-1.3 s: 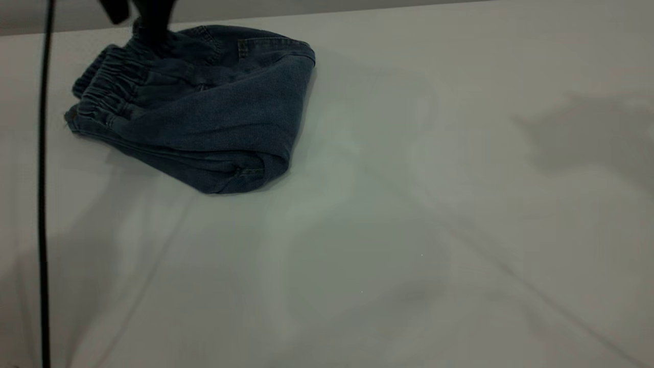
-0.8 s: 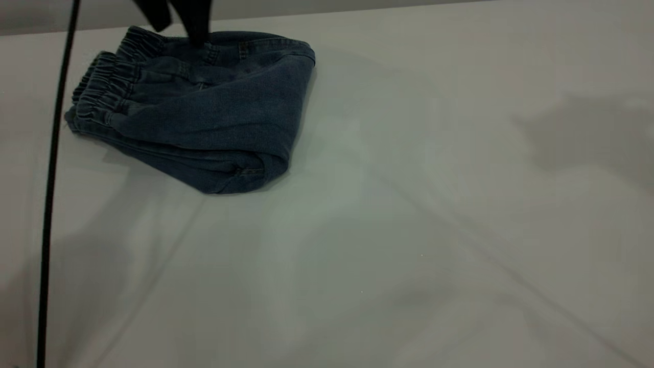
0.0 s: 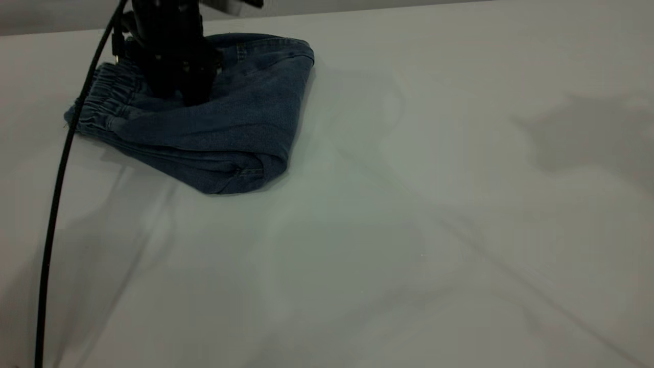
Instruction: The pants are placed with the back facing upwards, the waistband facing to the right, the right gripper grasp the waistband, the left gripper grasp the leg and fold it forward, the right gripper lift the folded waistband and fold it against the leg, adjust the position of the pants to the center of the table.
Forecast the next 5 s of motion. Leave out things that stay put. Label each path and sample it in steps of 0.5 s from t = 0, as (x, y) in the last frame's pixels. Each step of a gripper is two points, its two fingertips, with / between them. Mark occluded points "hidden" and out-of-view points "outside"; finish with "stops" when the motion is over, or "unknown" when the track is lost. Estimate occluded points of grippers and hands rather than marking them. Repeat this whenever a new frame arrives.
folded blue denim pants: (203, 108) (230, 119) (256, 129) (275, 134) (294, 140) (313, 145) stops
black robot gripper: (162, 95)/(194, 103) (207, 110)/(239, 115) (251, 125)/(283, 126) (273, 84)/(307, 89) (295, 43)/(331, 52) (317, 2)/(356, 16) outside outside outside outside outside

